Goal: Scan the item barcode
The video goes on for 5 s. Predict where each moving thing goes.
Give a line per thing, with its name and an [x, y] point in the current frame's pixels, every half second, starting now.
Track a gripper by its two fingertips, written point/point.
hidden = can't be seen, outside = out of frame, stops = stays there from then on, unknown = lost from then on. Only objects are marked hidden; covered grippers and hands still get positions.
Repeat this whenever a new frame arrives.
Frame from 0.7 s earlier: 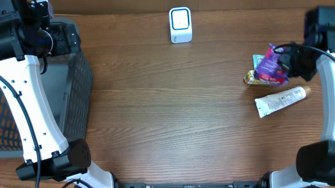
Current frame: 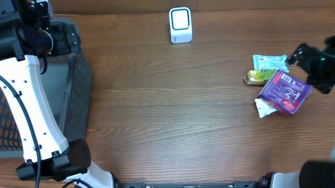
robot's left gripper: [47, 47]/[79, 41] [47, 47]/[79, 41] [47, 47]/[79, 41] [47, 47]/[79, 41] [47, 47]/[79, 41] [47, 47]/[79, 41] [47, 47]/[79, 41] [49, 46]/[81, 40] [70, 50]/[107, 54] [85, 63]/[120, 74] [97, 98]/[127, 105]
robot's right gripper: [289, 60]/[313, 79] [313, 75]/outside [316, 81]/outside [271, 85]/[303, 86] [256, 101]/[284, 102] [252, 105]/[279, 105] stops

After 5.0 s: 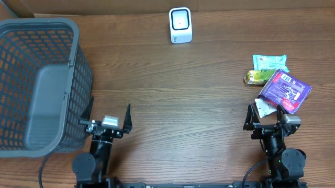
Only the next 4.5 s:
robot's left gripper: [97, 98]/[127, 105] [99, 106]/[127, 111] stops

